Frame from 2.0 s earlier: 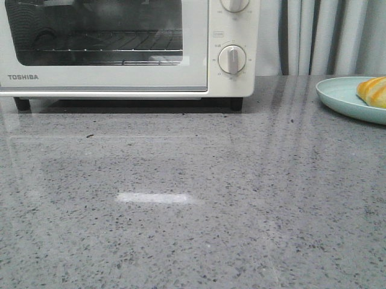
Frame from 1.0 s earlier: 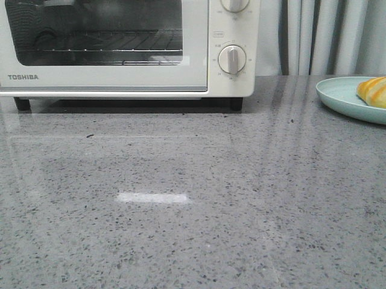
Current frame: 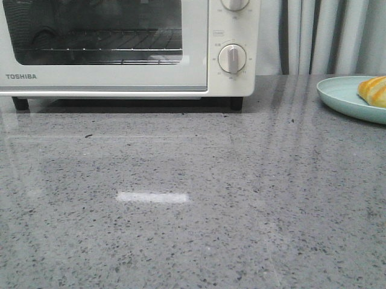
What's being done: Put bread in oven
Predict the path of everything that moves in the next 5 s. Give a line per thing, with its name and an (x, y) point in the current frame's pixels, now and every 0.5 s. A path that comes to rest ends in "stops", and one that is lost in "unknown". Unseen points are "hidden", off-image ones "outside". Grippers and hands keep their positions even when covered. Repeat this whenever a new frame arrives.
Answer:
toaster oven door: (103, 41) (103, 41) (103, 41) (102, 41) (102, 42) (98, 56) (97, 107) (96, 117) stops

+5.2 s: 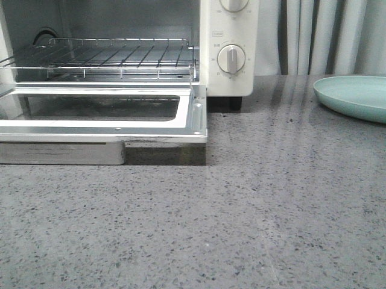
golden croissant bread: hidden hidden hidden (107, 24) (114, 33) (120, 42) stops

